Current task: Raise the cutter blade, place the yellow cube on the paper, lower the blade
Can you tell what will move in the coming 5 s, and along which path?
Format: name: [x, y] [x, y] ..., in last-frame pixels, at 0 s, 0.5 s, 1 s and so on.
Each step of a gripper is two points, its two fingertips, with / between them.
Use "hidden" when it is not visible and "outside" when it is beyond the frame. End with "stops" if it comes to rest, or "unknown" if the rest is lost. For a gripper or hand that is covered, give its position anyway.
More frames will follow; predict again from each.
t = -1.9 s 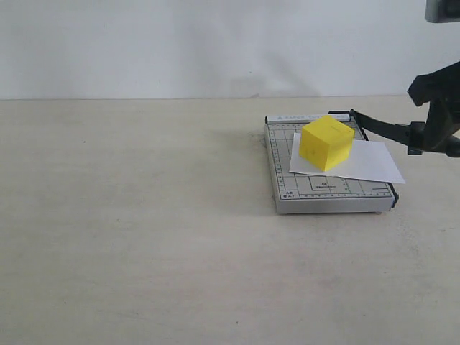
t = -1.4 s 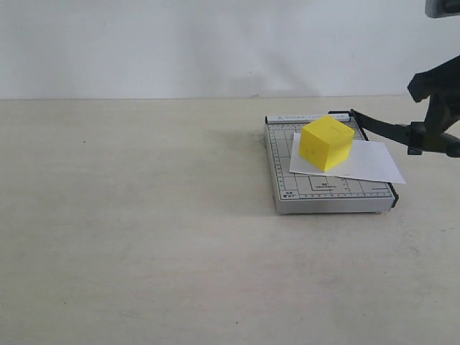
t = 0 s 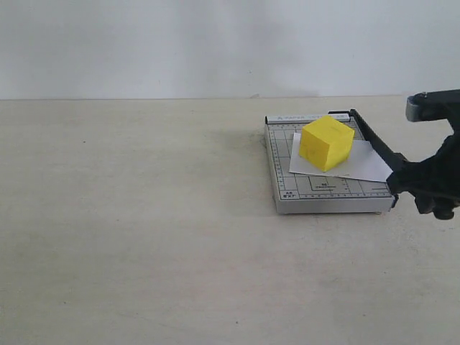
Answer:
black paper cutter blade arm with handle: [404, 168] [402, 174] [402, 174] [402, 177] [401, 179] [401, 179] [401, 179] [401, 179] [401, 179] [400, 182] [400, 184]
robot's right gripper: [358, 165]/[373, 162] [357, 174]/[371, 171] [356, 173]/[370, 170] [356, 176]/[370, 173] [347, 201]/[381, 193] [358, 128]/[389, 121] [359, 148]/[390, 142] [350, 169]/[379, 162] [355, 171]/[368, 168] [354, 172]/[368, 169] [353, 180]/[366, 177]

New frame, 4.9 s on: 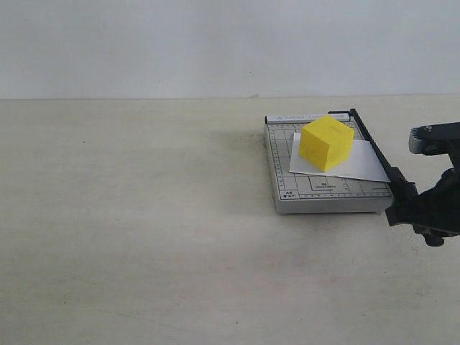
robot's right gripper: [353, 180]/[366, 177] [353, 180]/[366, 177] [353, 180]/[366, 177] [352, 182]/[365, 179] [335, 154]/[370, 145] [389, 24]/[397, 23] outside outside outside outside outside

